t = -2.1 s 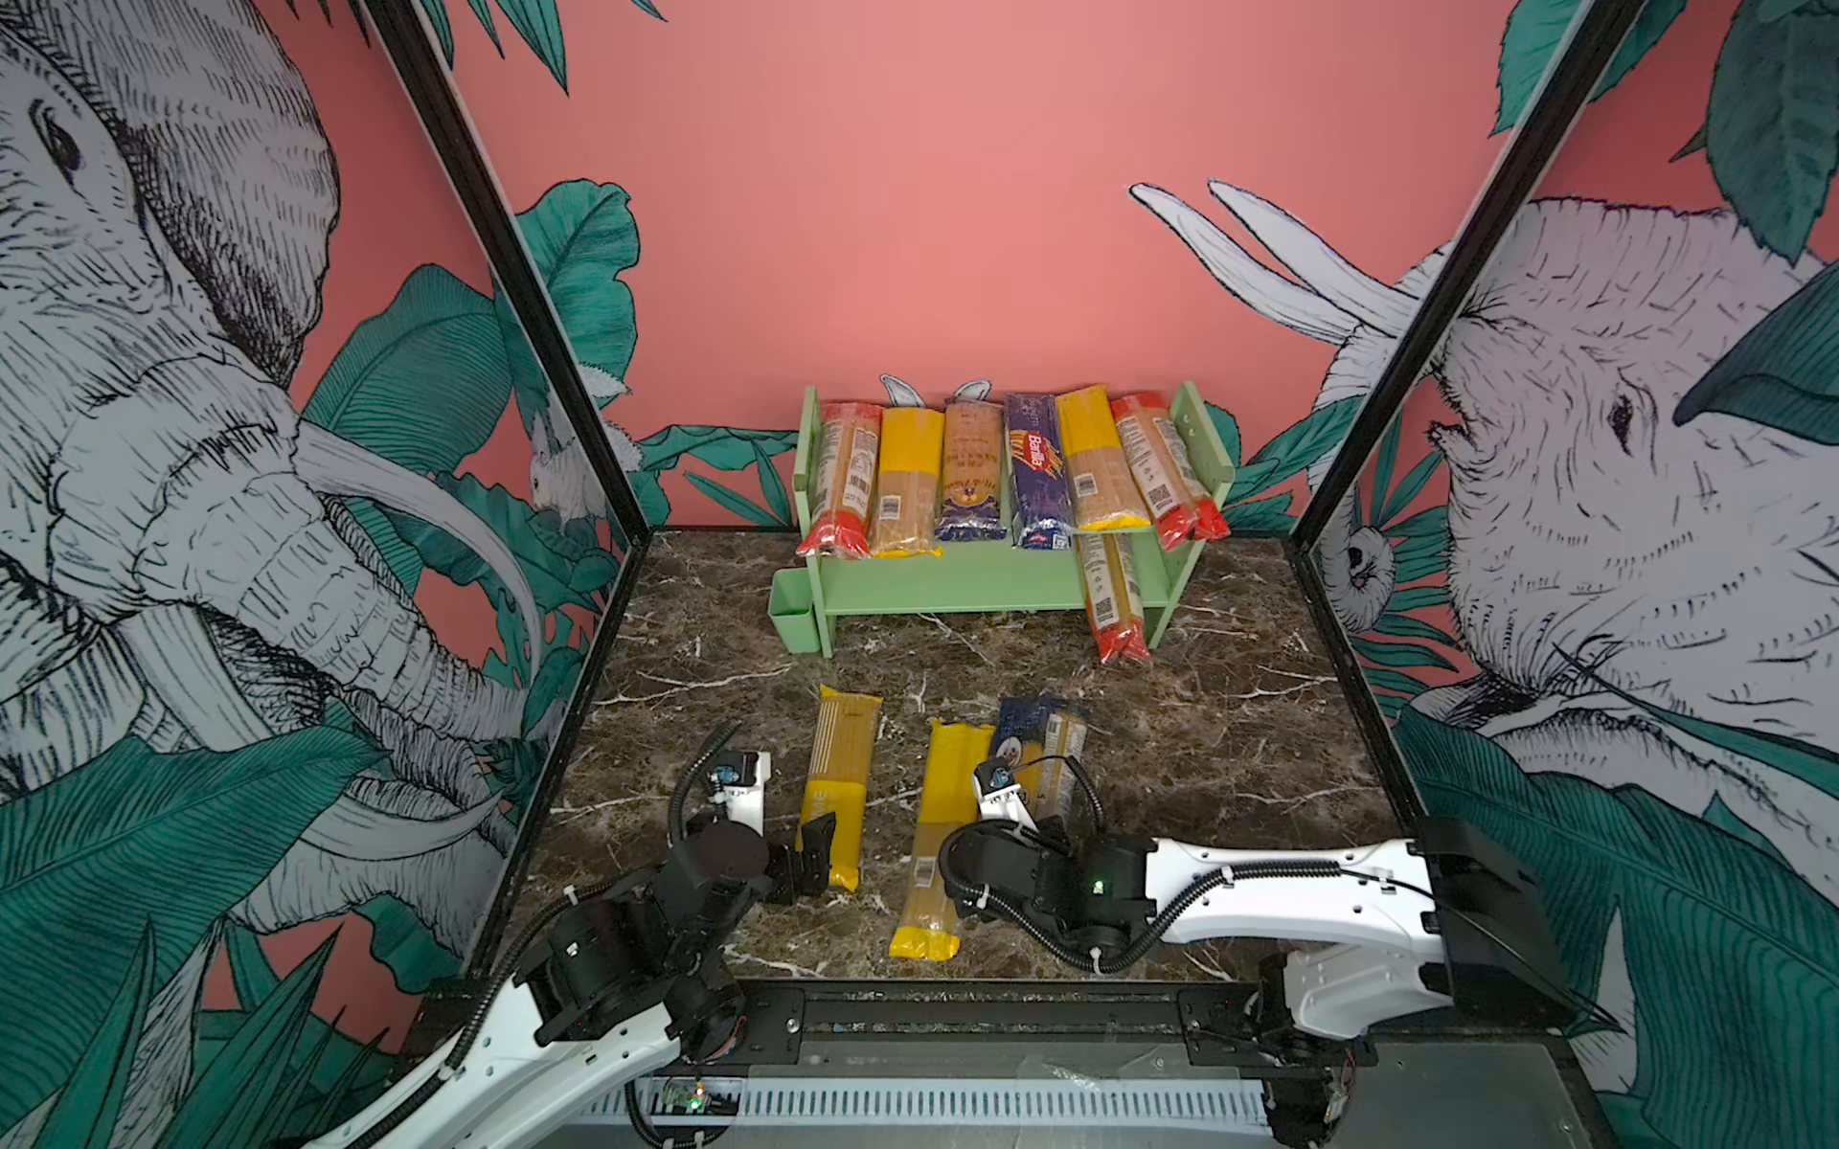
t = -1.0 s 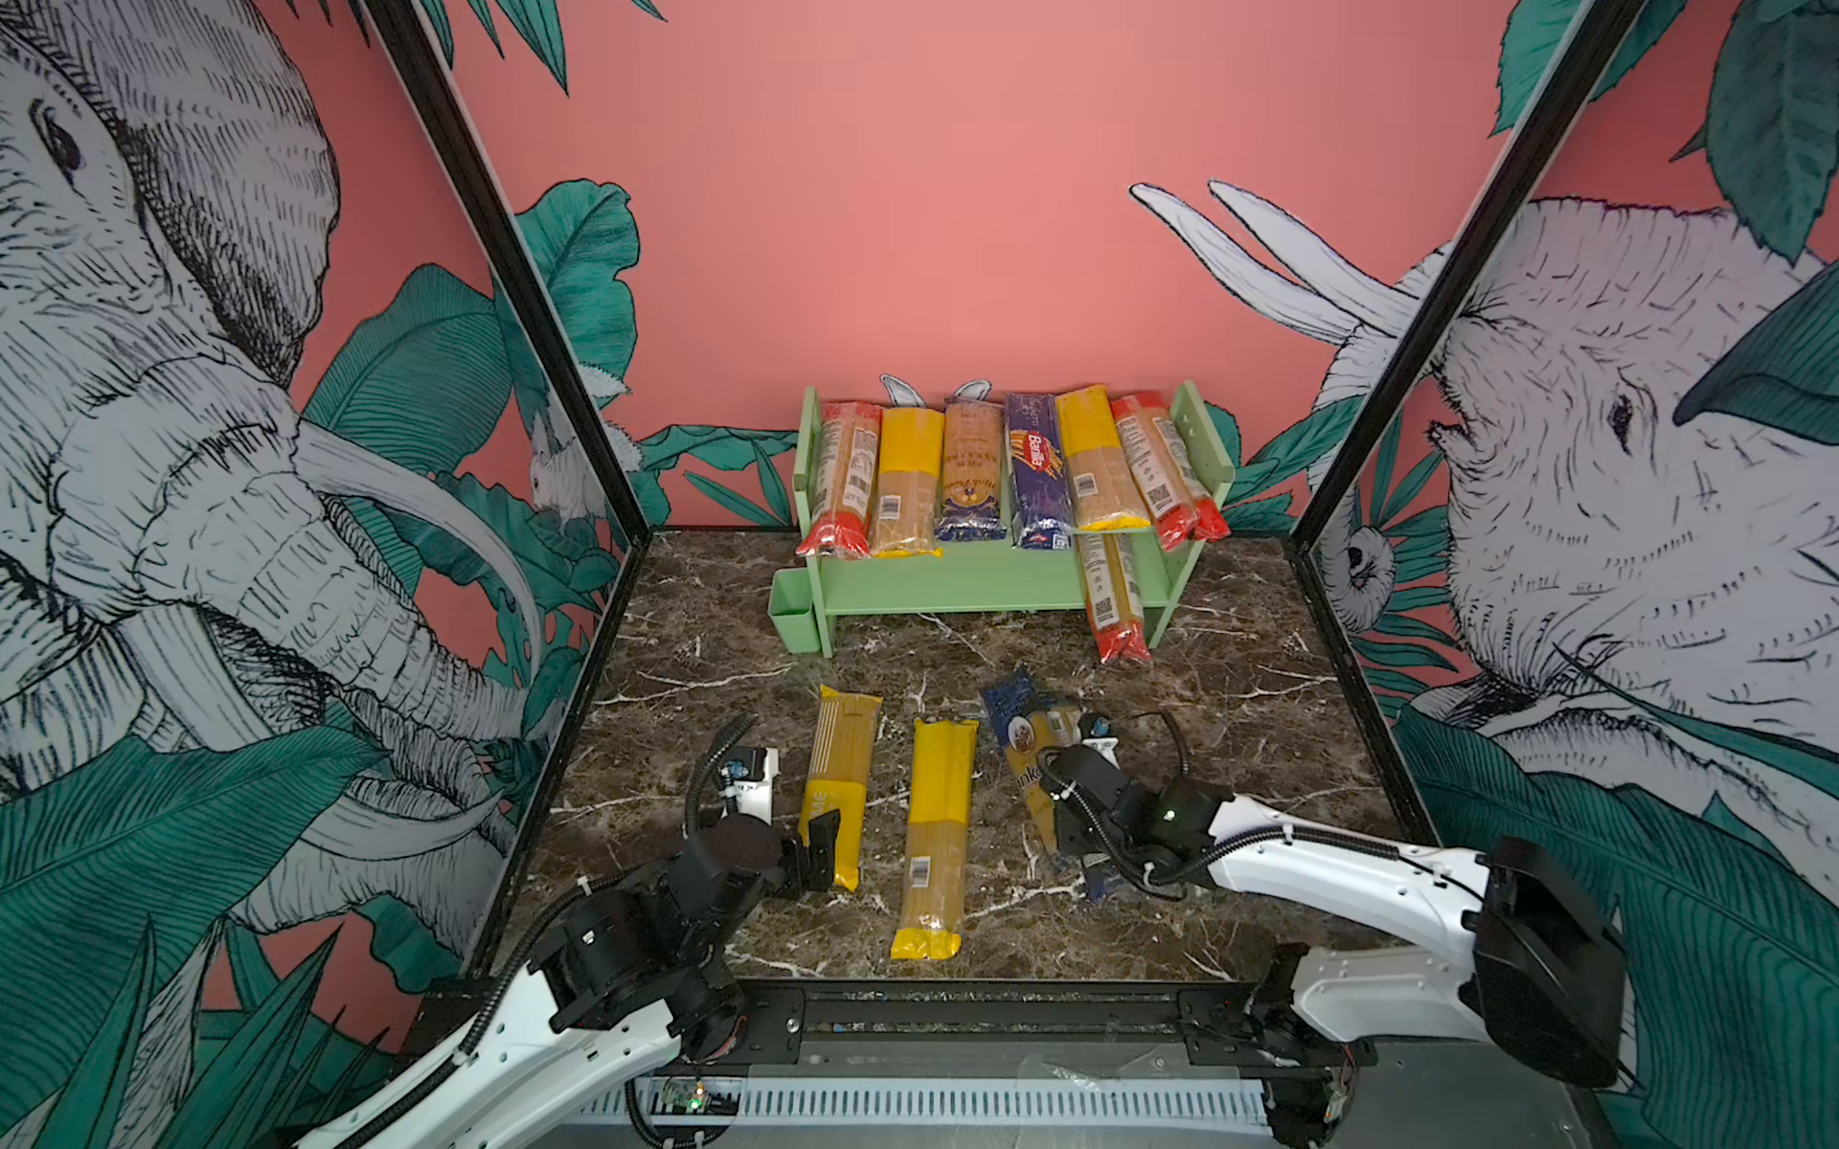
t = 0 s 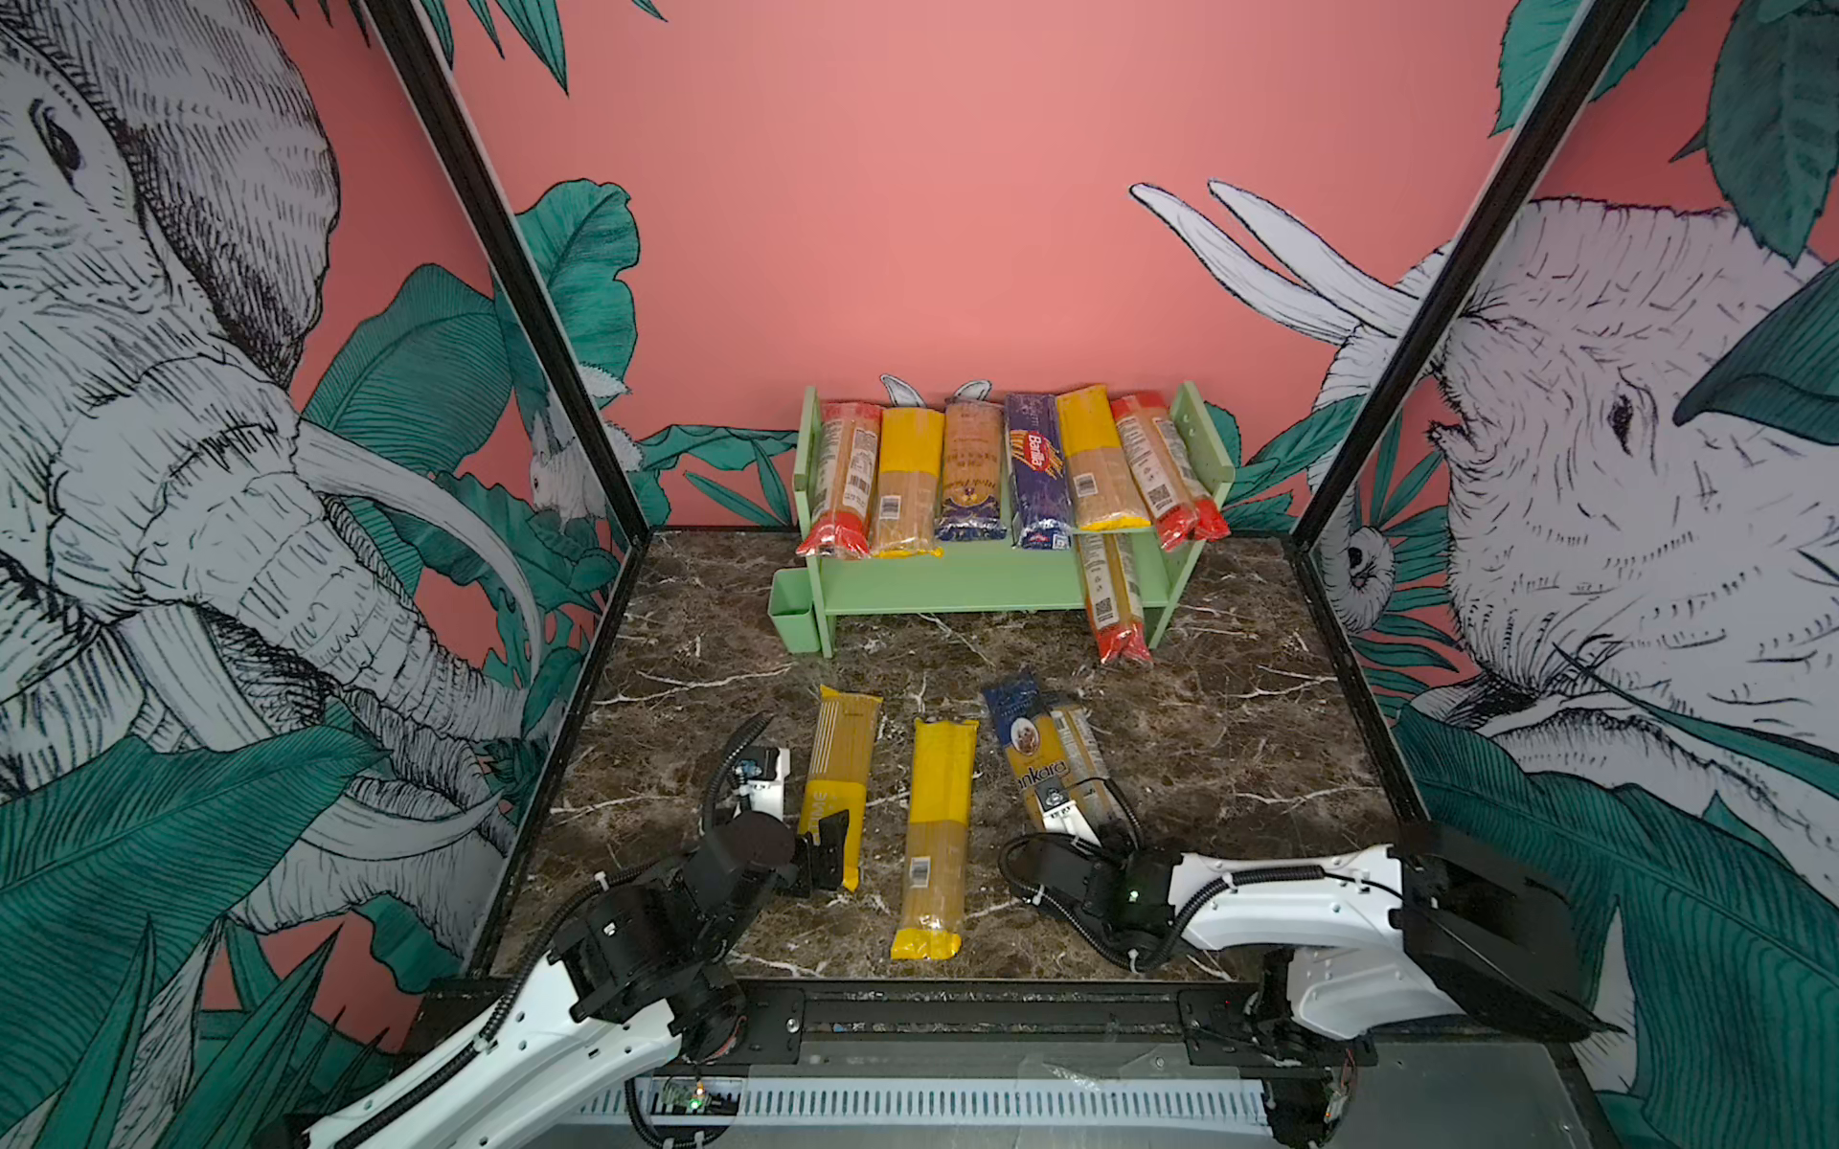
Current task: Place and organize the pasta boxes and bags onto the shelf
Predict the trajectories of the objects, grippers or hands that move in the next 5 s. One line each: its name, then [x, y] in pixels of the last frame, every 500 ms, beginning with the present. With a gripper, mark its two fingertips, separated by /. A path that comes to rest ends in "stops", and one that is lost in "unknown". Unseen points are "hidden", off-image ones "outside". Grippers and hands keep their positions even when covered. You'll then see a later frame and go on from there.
blue-ended spaghetti bag with yellow label: [1037, 776] [1037, 777] [1036, 781] [1026, 764] [1016, 691] [1022, 618] [1033, 577] stops
left gripper: [782, 822]/[845, 810] [781, 822]/[844, 810] [777, 821]/[841, 809] [773, 818]/[839, 807] [782, 810]/[847, 800] [818, 786]/[881, 783] [825, 781]/[888, 778] [821, 781]/[886, 777] [816, 781]/[882, 776] [813, 792]/[879, 789] [847, 827]/[910, 830]
right gripper: [1023, 836]/[1083, 819] [1024, 838]/[1079, 822] [1031, 834]/[1073, 819] [1031, 815]/[1065, 800] [1028, 757]/[1061, 743] [1022, 673]/[1054, 662] [1021, 623]/[1056, 616] [1021, 610]/[1062, 604] [1017, 606]/[1069, 601] [1030, 675]/[1088, 665] [1079, 832]/[1139, 815]

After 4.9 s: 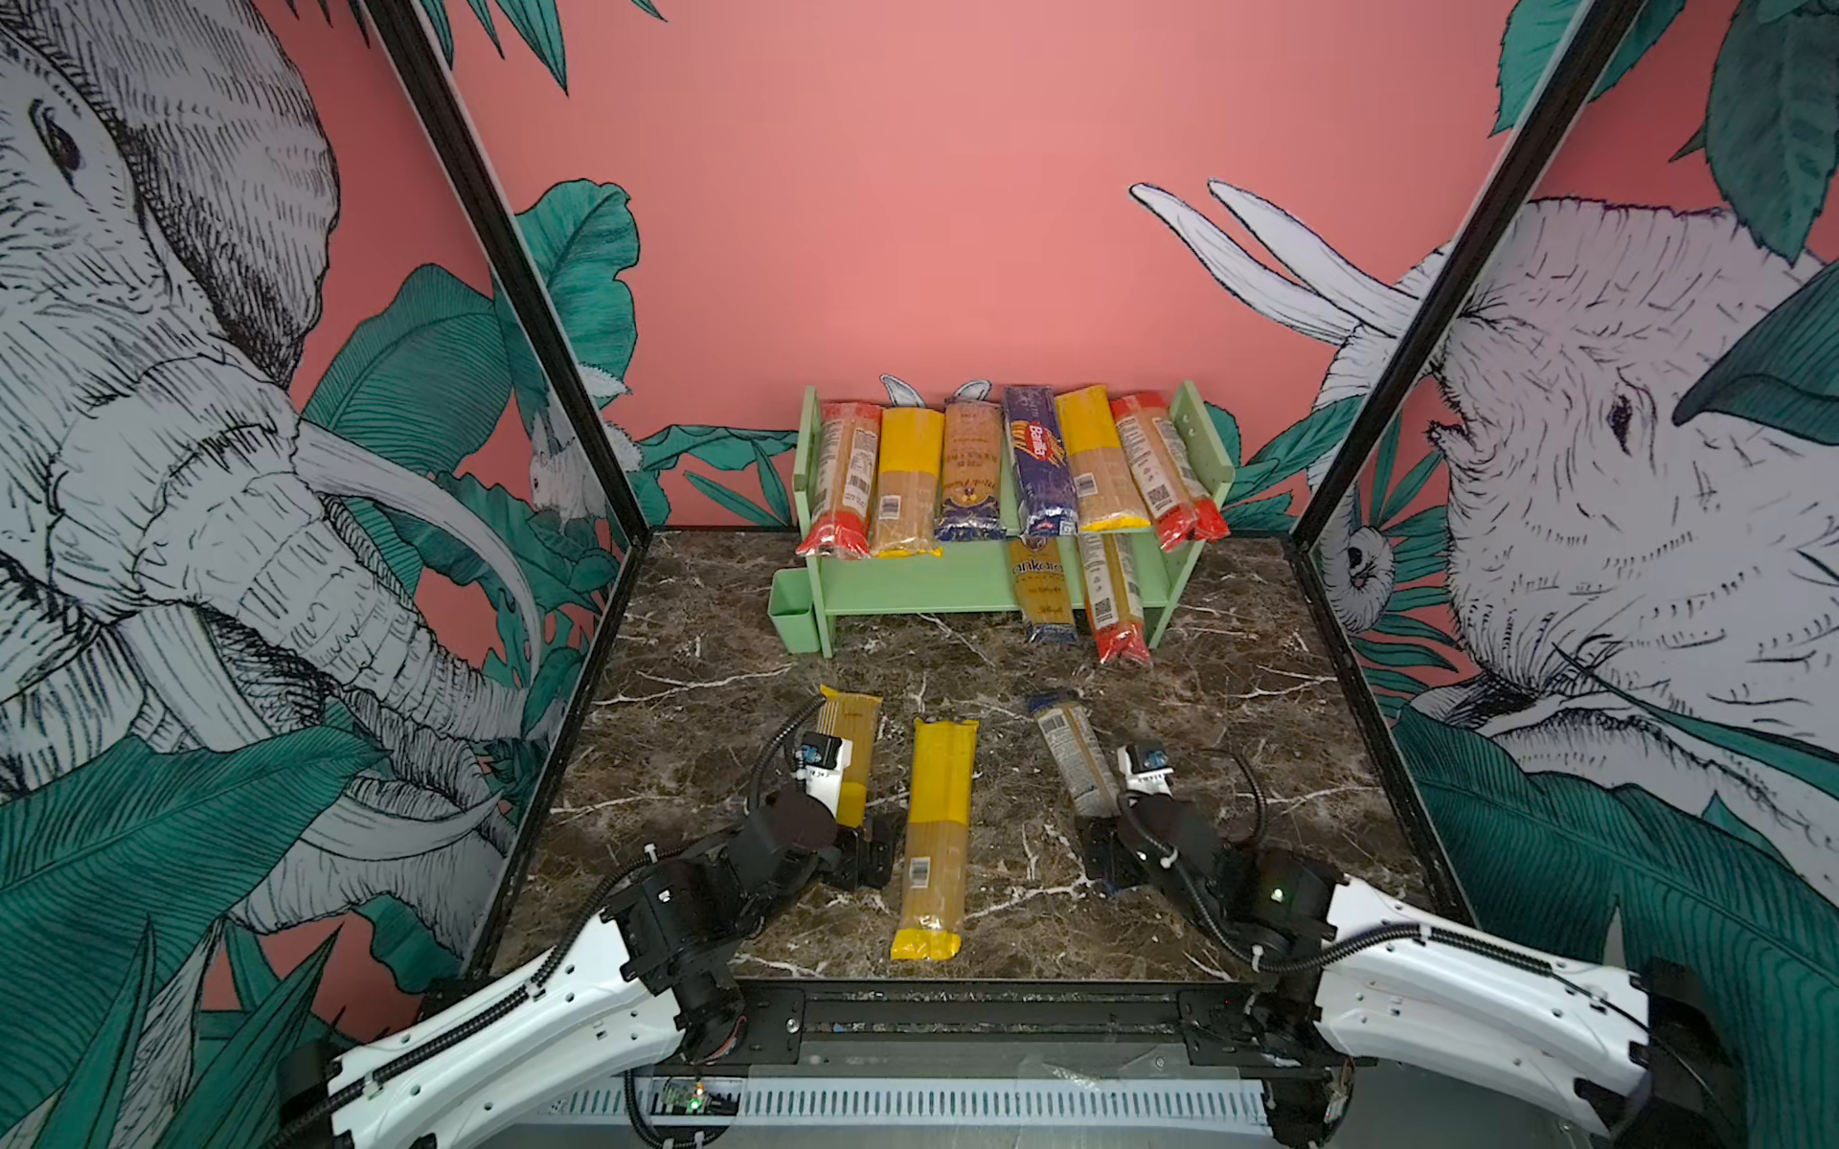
clear spaghetti bag with dark ends: [1089, 787] [1089, 787] [1087, 780] [1076, 778] [1044, 787] [1034, 787] [1028, 781] [1010, 780] [977, 784] [966, 782] [982, 776]
left gripper: [833, 822]/[897, 822] [930, 861]/[988, 881] [917, 850]/[980, 865] [893, 837]/[960, 847] [843, 824]/[914, 826] [819, 822]/[888, 822] stops
right gripper: [1077, 827]/[1138, 810] [1089, 858]/[1146, 841] [1092, 852]/[1140, 838] [1089, 848]/[1127, 835] [1070, 849]/[1102, 831] [1060, 842]/[1092, 822] [1058, 831]/[1086, 809] [1044, 825]/[1070, 802] [1012, 846]/[1042, 828] [984, 854]/[1017, 840] [972, 854]/[1009, 846]

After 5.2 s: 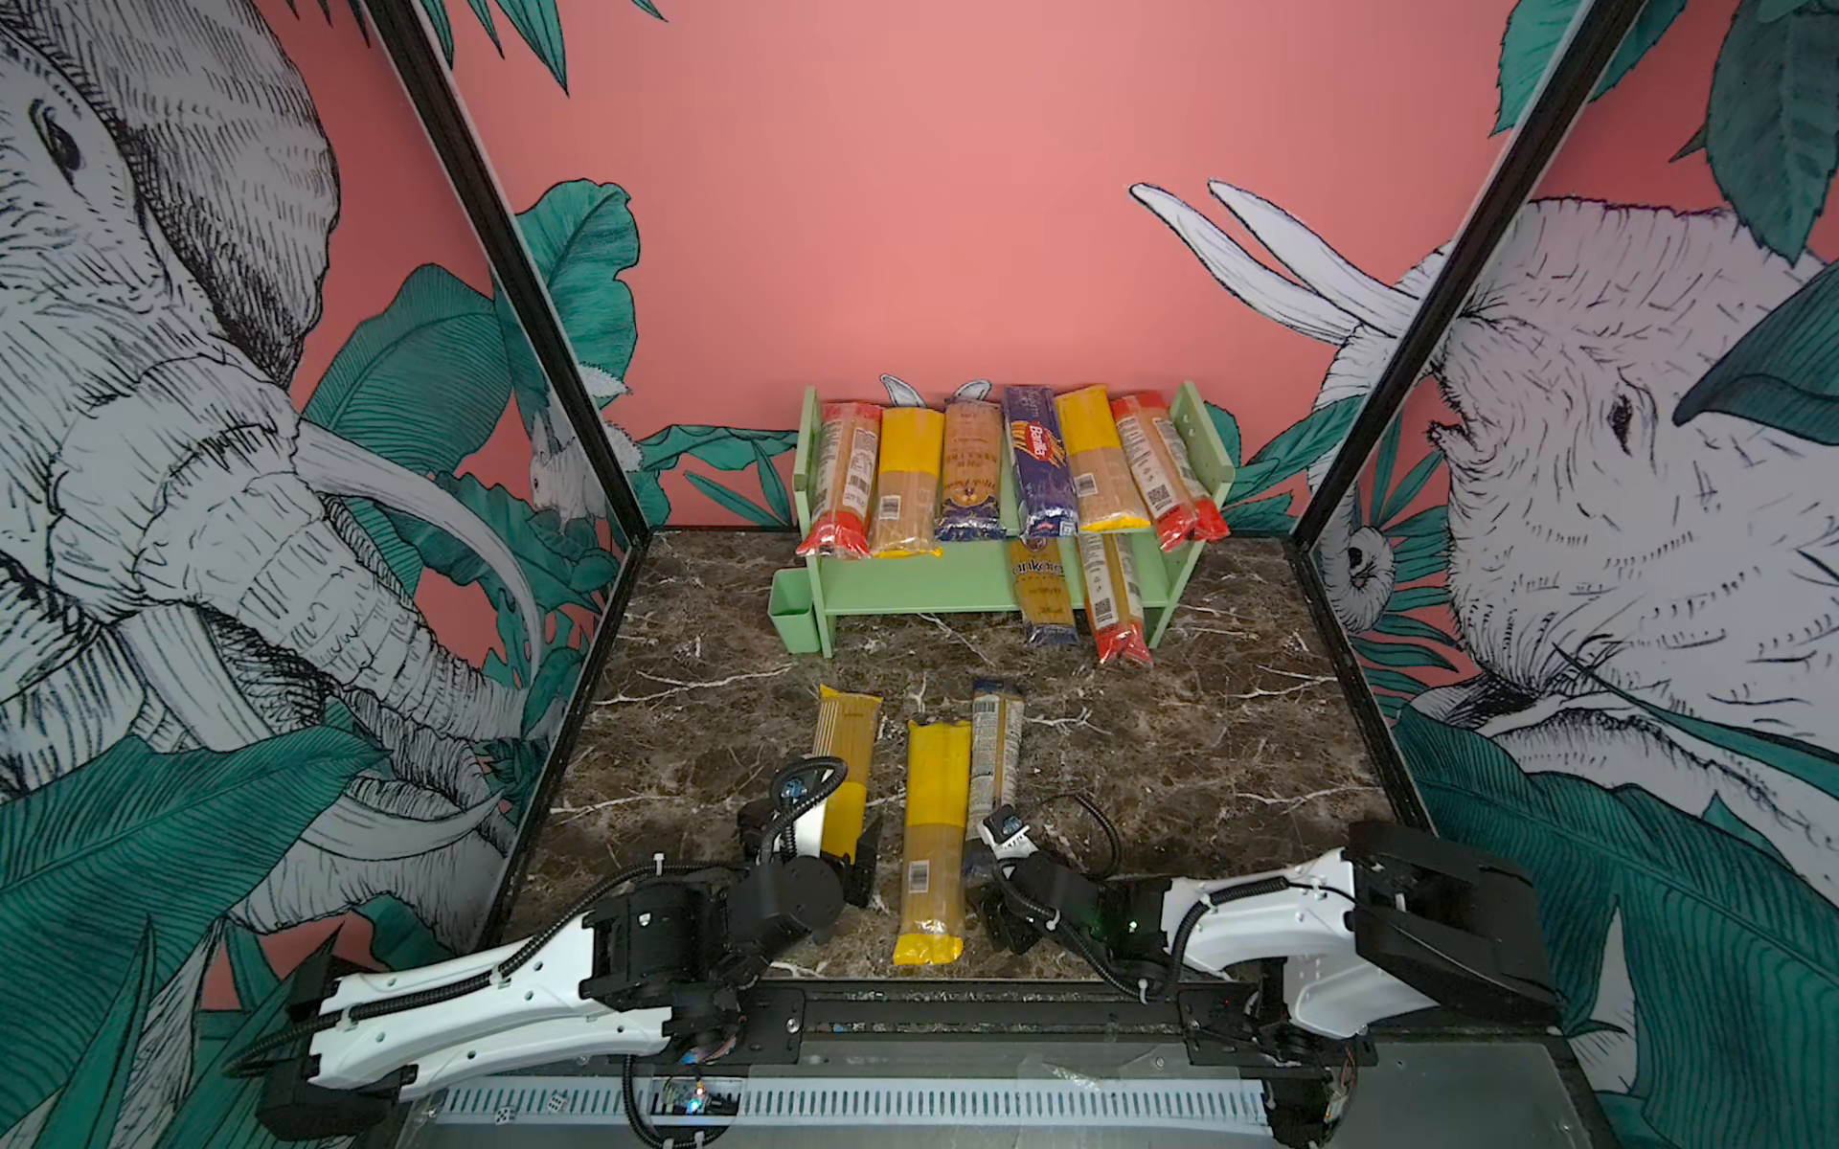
clear spaghetti bag with dark ends: [991, 773] [994, 773] [991, 769] [988, 767] [1005, 786] [1008, 784] [982, 720] [973, 635] [975, 590] [976, 573] [977, 573]
left gripper: [810, 819]/[879, 813] [810, 819]/[879, 813] [800, 819]/[872, 813] [799, 818]/[870, 812] [796, 816]/[868, 808] [789, 816]/[862, 806] [779, 814]/[854, 803] [769, 809]/[844, 800] stops
right gripper: [971, 853]/[1009, 847] [965, 845]/[1023, 830] [963, 825]/[1020, 811] [973, 821]/[1018, 809] [1007, 838]/[1044, 822] [1023, 839]/[1056, 822] [1003, 792]/[1036, 774] [979, 702]/[1014, 688] [968, 644]/[1002, 634] [962, 617]/[996, 608] [955, 608]/[1004, 600]

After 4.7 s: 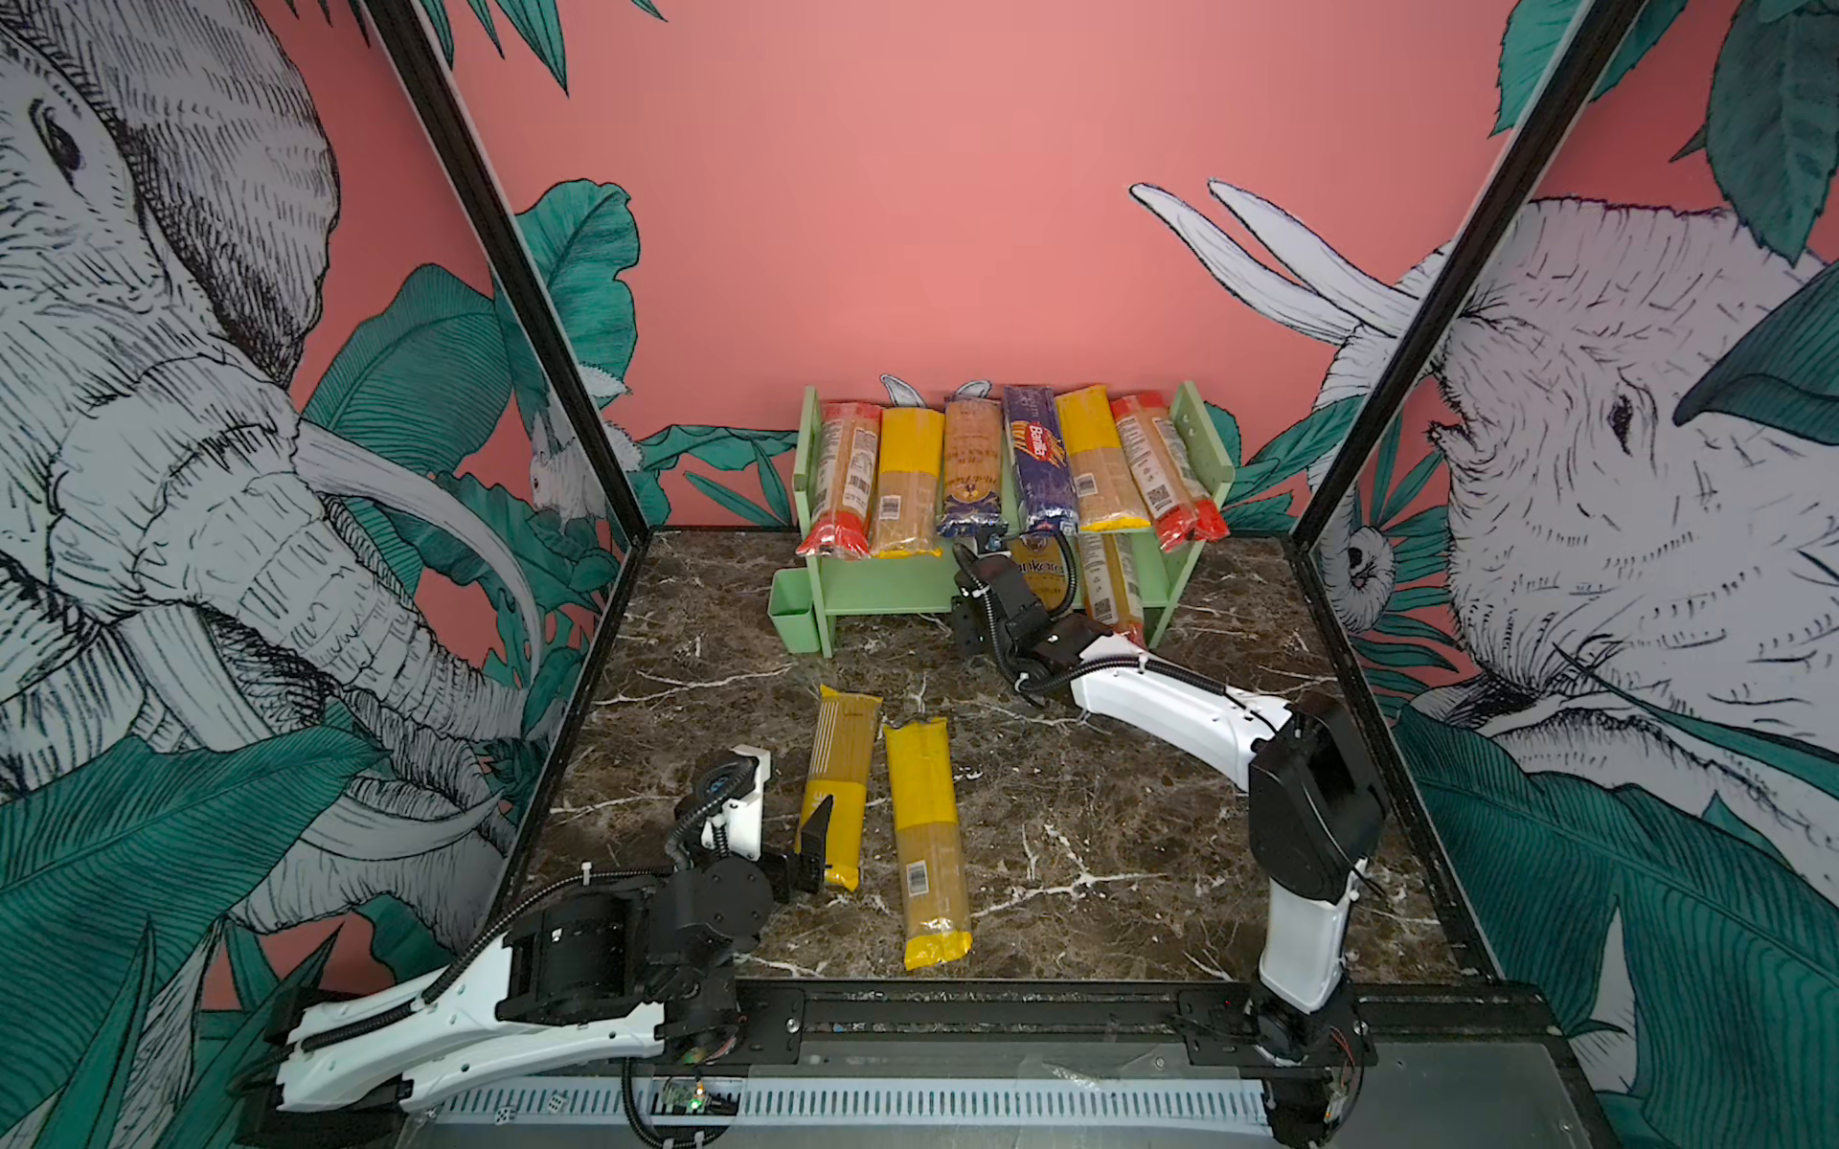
yellow spaghetti bag with barcode: [928, 842] [928, 842] [928, 842] [928, 842] [928, 842] [926, 835] [929, 838] [930, 823] [932, 747] [932, 639] [922, 580]
left gripper: [759, 804]/[833, 796] [756, 804]/[830, 796] [770, 813]/[845, 807] [767, 828]/[841, 822] [764, 839]/[839, 833] [762, 834]/[837, 828] [760, 831]/[834, 825] [756, 827]/[829, 822] [749, 820]/[822, 814] [748, 812]/[822, 806] [756, 807]/[830, 801]
right gripper: [960, 606]/[994, 597] [960, 618]/[1017, 609] [931, 781]/[994, 761] [913, 866]/[978, 851] [901, 926]/[967, 915] [911, 904]/[959, 895] [928, 903]/[968, 889] [944, 893]/[979, 875] [948, 827]/[983, 812] [931, 710]/[967, 698] [905, 626]/[940, 618]

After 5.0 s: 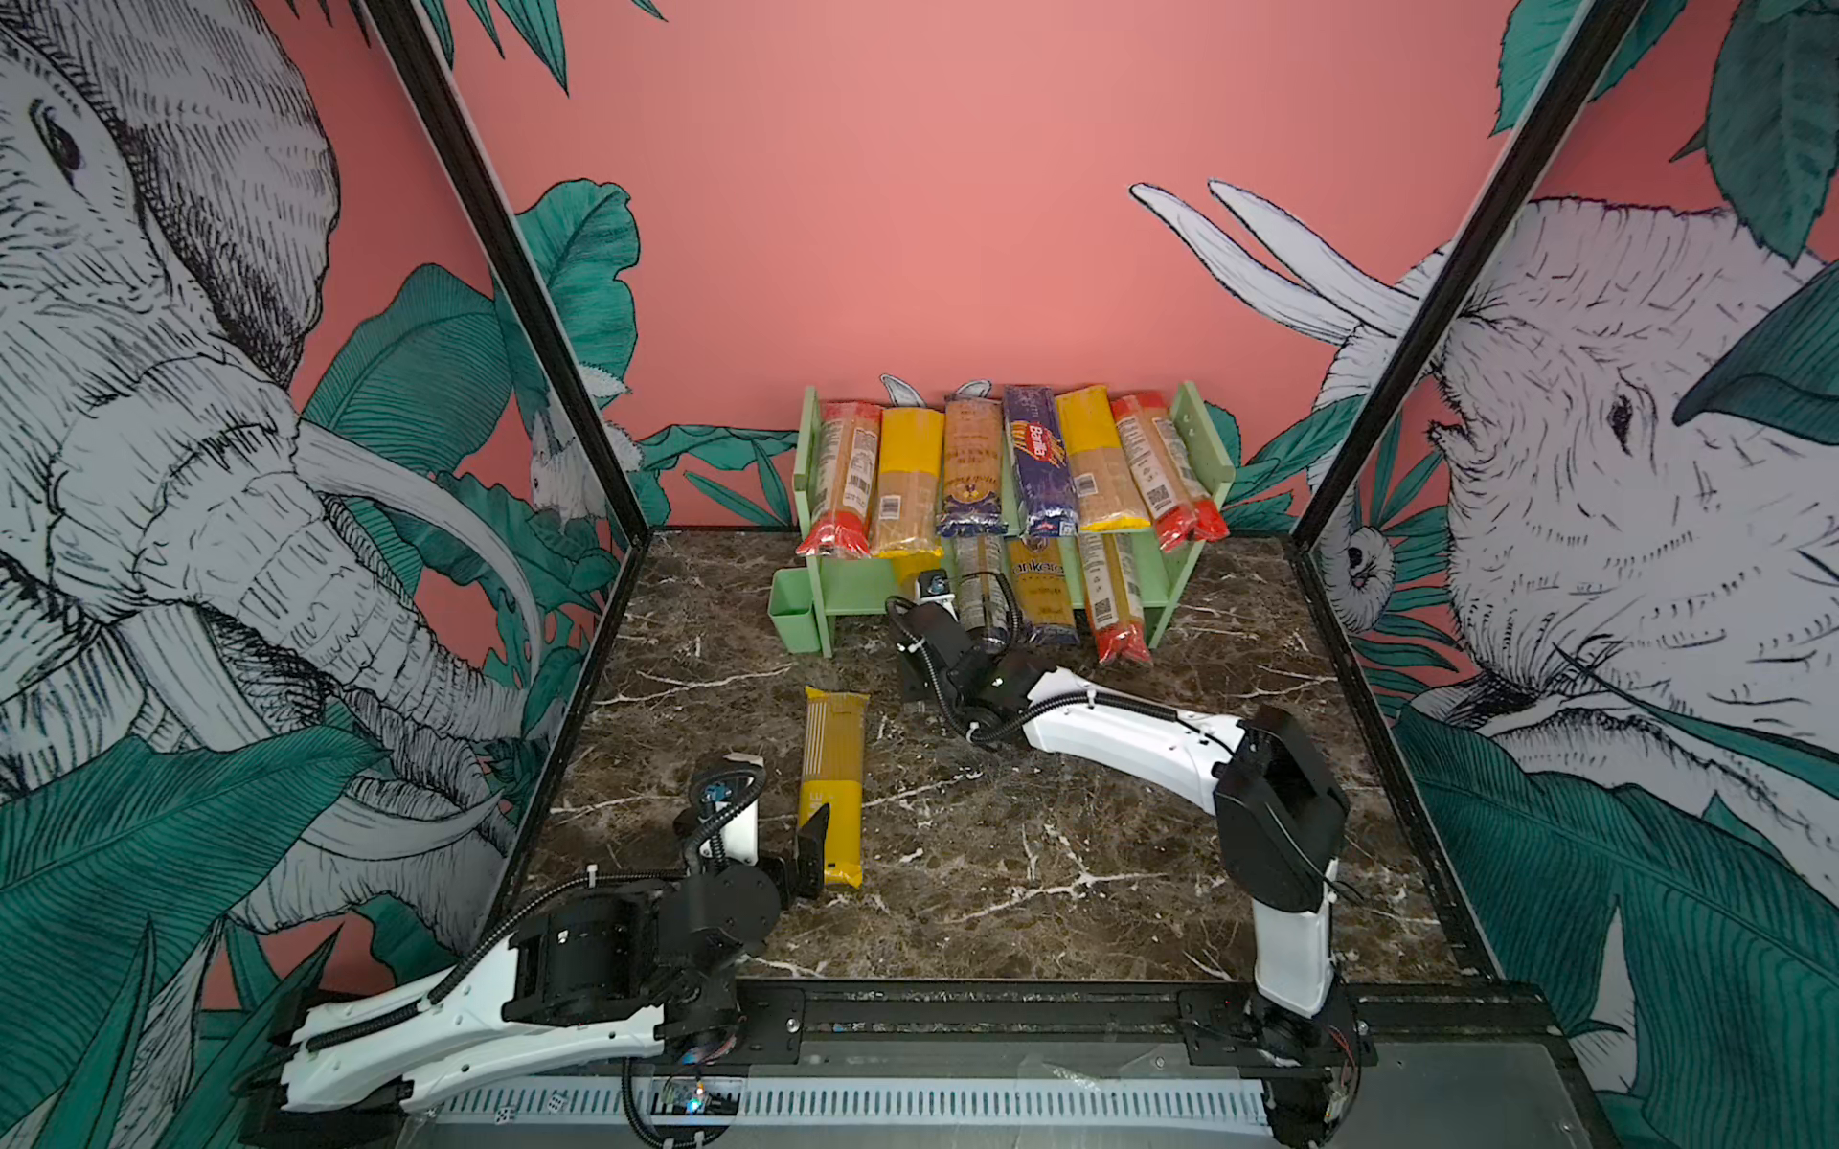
left gripper: [756, 807]/[830, 801] [750, 801]/[825, 796] [752, 801]/[826, 796] [757, 805]/[831, 800] [779, 824]/[846, 823] [789, 859]/[859, 859] [799, 867]/[871, 867] [801, 864]/[872, 866] [801, 859]/[872, 862] [800, 850]/[866, 855] [820, 838]/[865, 842]
right gripper: [905, 626]/[940, 618] [902, 595]/[937, 589] [897, 607]/[945, 600] [897, 630]/[955, 620] [927, 702]/[986, 687] [985, 755]/[1040, 737] [1017, 773]/[1072, 755] [1007, 809]/[1061, 792] [1002, 832]/[1057, 815] [1010, 830]/[1065, 813] [1027, 830]/[1082, 813]

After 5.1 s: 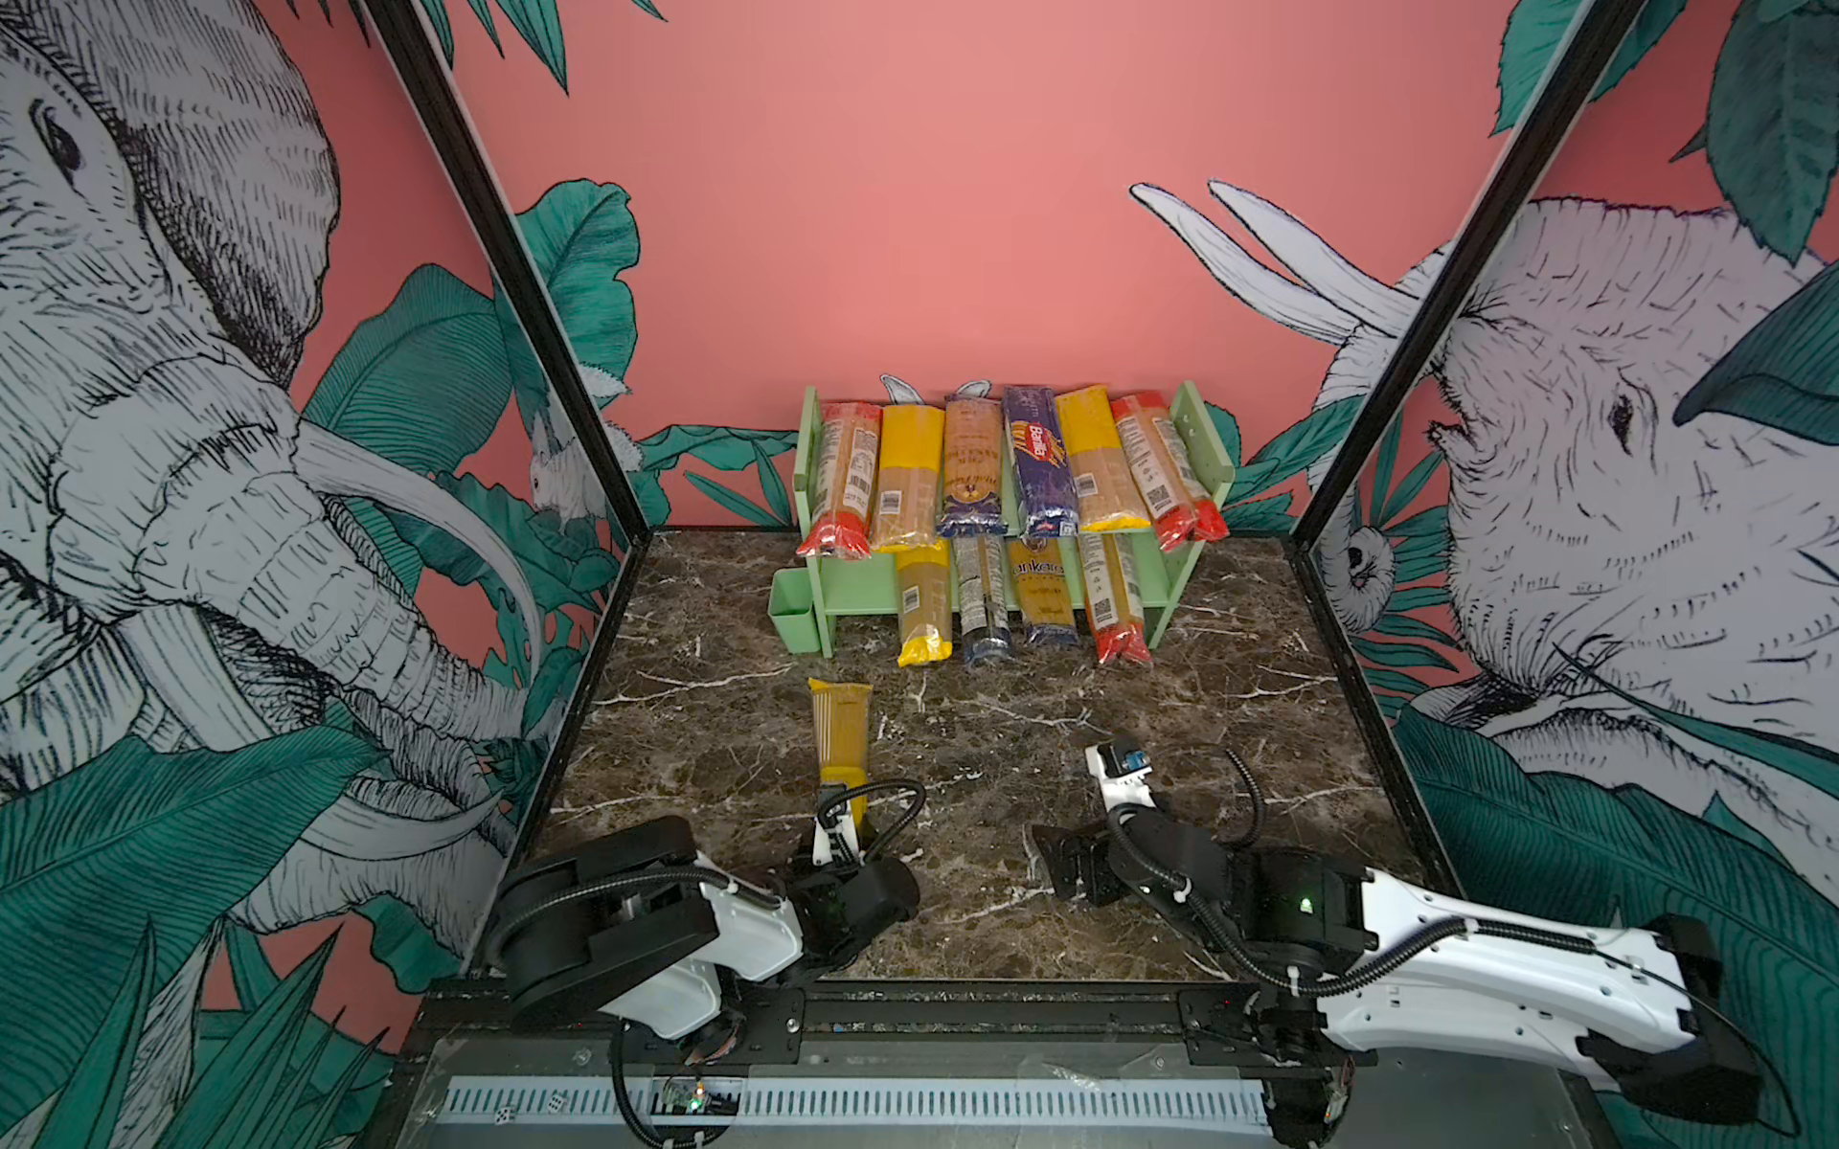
yellow spaghetti bag with printed text: [842, 778] [872, 784] [861, 802] [848, 788] [829, 752] [850, 712] [862, 660] [863, 612] [866, 577] stops
left gripper: [825, 836]/[865, 839] [845, 831]/[883, 839] [825, 843]/[863, 854] [808, 835]/[845, 847] [789, 810]/[824, 822] [812, 770]/[847, 781] [832, 711]/[867, 721] [841, 652]/[875, 659] [849, 606]/[883, 612] [852, 595]/[892, 600] [845, 595]/[911, 597]
right gripper: [1031, 830]/[1086, 813] [1047, 825]/[1101, 808] [1049, 824]/[1103, 807] [1046, 822]/[1101, 805] [1037, 812]/[1091, 795] [1032, 794]/[1087, 777] [1049, 775]/[1105, 759] [1066, 755]/[1124, 741] [1078, 732]/[1135, 719] [1089, 721]/[1146, 710] [1089, 721]/[1146, 710]

